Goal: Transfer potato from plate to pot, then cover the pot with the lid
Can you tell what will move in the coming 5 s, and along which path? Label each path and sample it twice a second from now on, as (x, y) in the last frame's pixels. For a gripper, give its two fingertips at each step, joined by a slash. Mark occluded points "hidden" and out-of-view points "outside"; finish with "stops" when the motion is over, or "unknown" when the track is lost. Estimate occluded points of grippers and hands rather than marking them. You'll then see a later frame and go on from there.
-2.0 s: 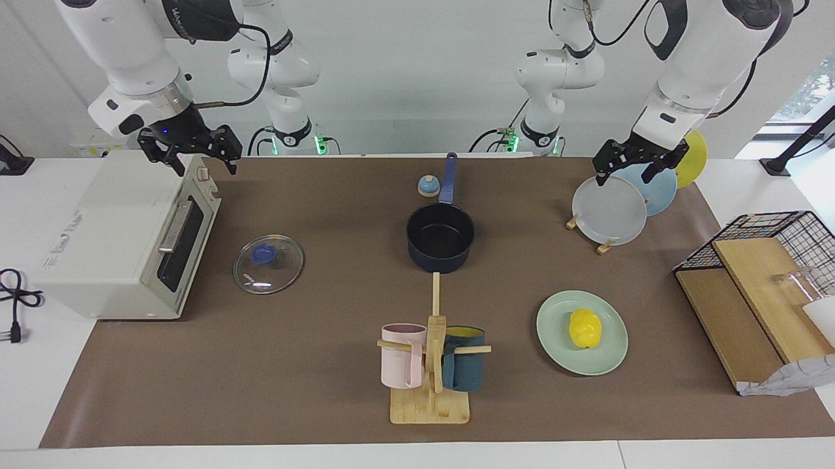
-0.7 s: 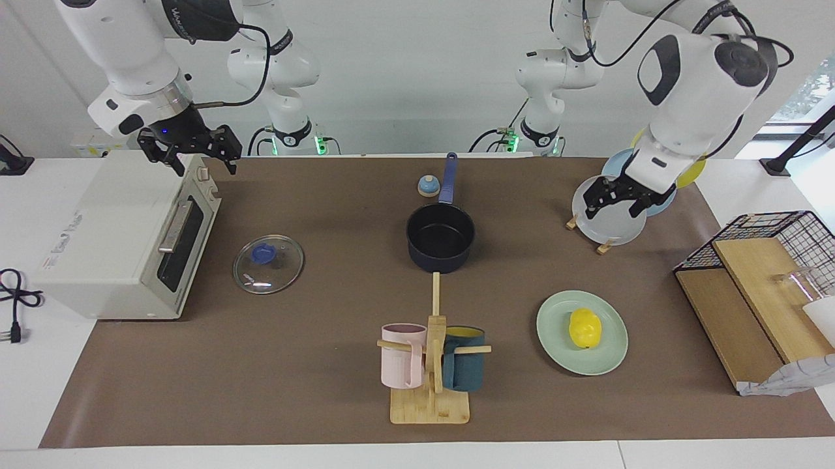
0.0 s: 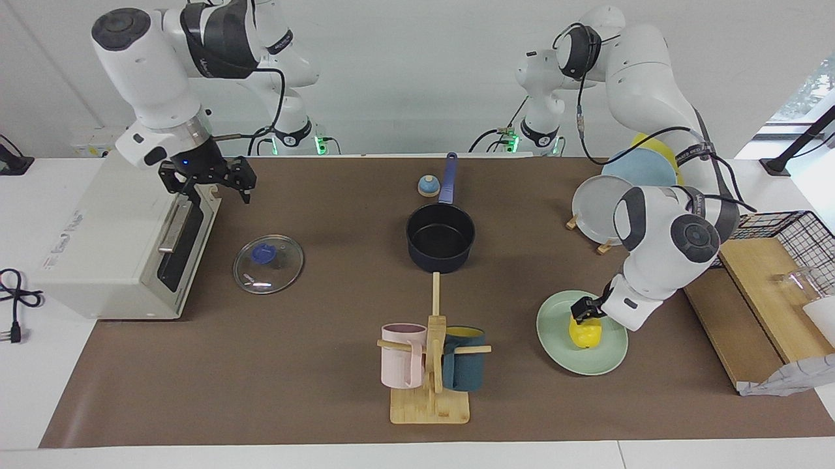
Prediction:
yellow potato: (584, 328) (584, 328) (584, 328) (583, 324) (531, 241) (462, 227) (444, 226) (439, 230) stops
robot's left gripper: (582, 323)/(620, 320) (578, 332)/(616, 330) (569, 334)/(605, 333) (571, 317)/(599, 316) (502, 226)/(530, 223) (440, 233)/(464, 231) (428, 231)/(451, 229) (426, 238)/(448, 236) (425, 239)/(447, 237) (425, 235)/(458, 233) (521, 209)/(561, 205)
robot's right gripper: (202, 205)/(247, 202) (237, 246)/(277, 239) (244, 256)/(280, 249) (250, 262)/(284, 255) (250, 260)/(282, 252) (250, 258)/(281, 250) (253, 259)/(278, 252) (254, 259)/(278, 252) (259, 261)/(283, 253) stops

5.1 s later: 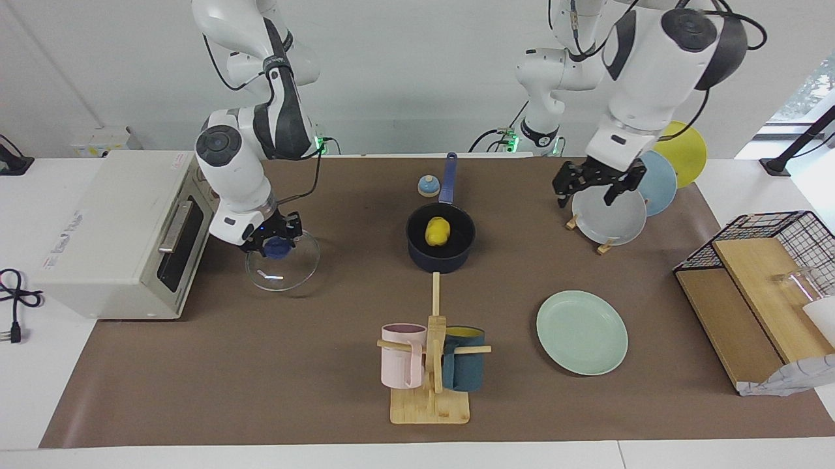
glass lid with blue knob: (283, 259) (332, 246) (386, 229) (430, 225) (442, 231) stops
robot's left gripper: (562, 205)/(604, 202) (601, 201)/(644, 199) (595, 184)/(638, 184) (595, 186)/(639, 186) (598, 185)/(641, 184) (599, 174)/(642, 174) stops
robot's right gripper: (265, 254)/(291, 246) (315, 238)/(342, 232) (385, 216)/(412, 213) (421, 216)/(447, 214) (423, 228)/(448, 227) (424, 220)/(449, 219) (429, 215)/(454, 214) (428, 219)/(453, 218) stops

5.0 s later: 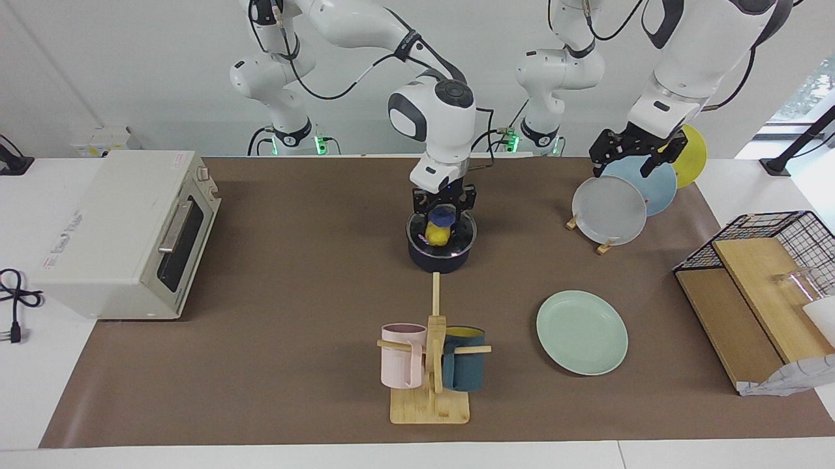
robot's right gripper: (427, 223)/(455, 221) (418, 224)/(454, 223) (382, 210)/(424, 211) (287, 206)/(334, 203) (201, 186)/(251, 183) (193, 171)/(243, 169) (186, 165)/(235, 164) (167, 169)/(216, 170) stops

